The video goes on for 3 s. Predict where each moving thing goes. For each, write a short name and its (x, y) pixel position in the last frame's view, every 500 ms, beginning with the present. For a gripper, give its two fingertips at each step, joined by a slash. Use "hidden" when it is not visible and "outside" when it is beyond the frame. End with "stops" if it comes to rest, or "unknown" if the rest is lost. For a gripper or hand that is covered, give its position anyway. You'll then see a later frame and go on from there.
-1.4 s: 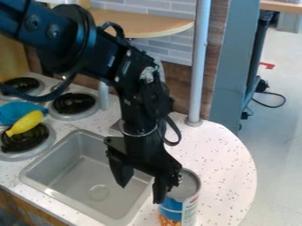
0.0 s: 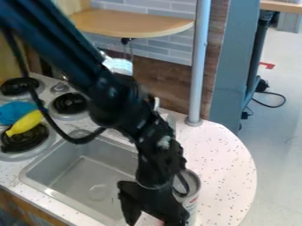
blue and orange food can: (179, 202) (182, 193) (184, 184) (186, 174) (188, 164) (189, 154) (190, 144)
black robot gripper: (131, 224)/(169, 224) (143, 216)/(178, 221) (156, 207)/(187, 216) (166, 198)/(195, 209) (167, 186)/(196, 196) (169, 175)/(197, 183) (170, 164)/(198, 170)

